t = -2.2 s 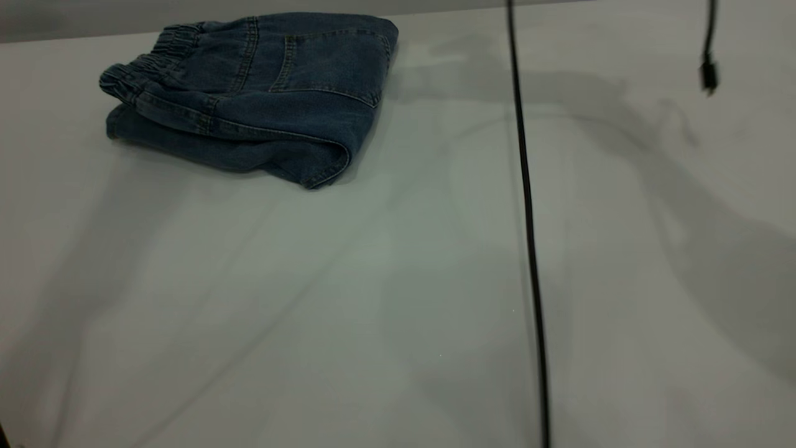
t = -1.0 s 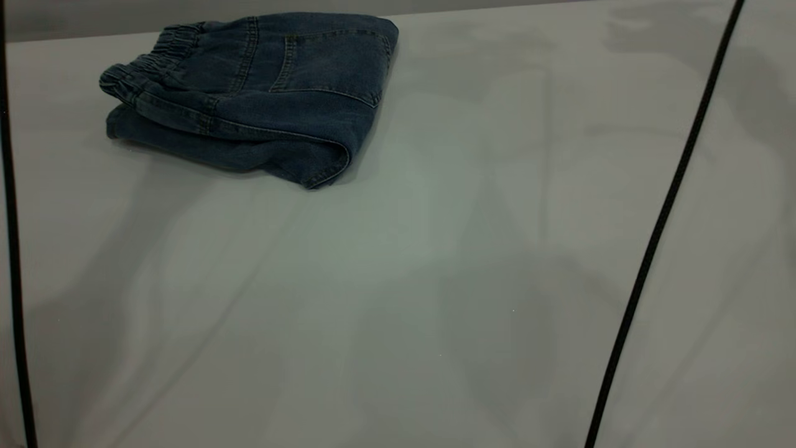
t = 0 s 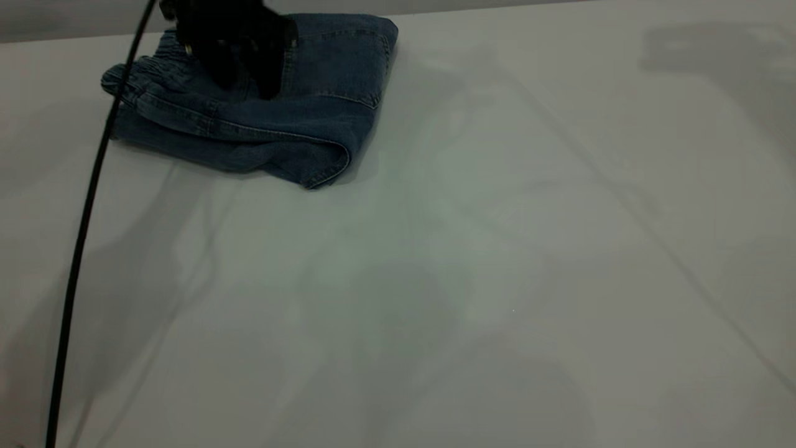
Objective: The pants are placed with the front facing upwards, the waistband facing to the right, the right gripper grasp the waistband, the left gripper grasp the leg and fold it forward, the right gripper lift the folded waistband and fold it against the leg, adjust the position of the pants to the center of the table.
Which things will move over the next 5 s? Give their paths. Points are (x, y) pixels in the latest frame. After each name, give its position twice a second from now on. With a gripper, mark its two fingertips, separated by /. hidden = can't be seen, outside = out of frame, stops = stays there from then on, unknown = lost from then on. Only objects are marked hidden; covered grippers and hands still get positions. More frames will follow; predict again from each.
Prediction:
folded blue denim pants: (261, 95) (302, 108) (377, 128) (415, 140) (426, 143) (436, 145) stops
left black gripper: (225, 88)/(269, 98) (273, 112)/(318, 120) (351, 132)/(397, 143) (391, 145)/(438, 156) (400, 138)/(451, 146) (404, 124)/(462, 127) (404, 97)/(454, 103) (391, 43)/(397, 71) (393, 100)/(402, 130) (377, 120)/(402, 152) (360, 113)/(406, 145)

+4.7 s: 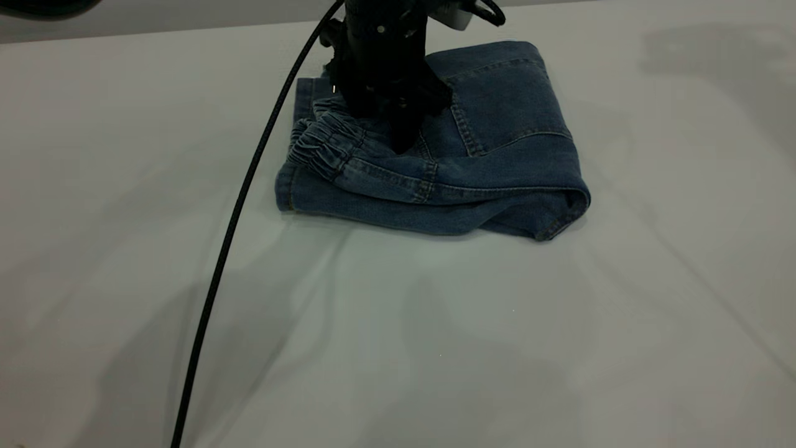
left black gripper: (364, 118)/(400, 152) (366, 79)/(412, 109) outside outside outside outside outside outside outside outside outside

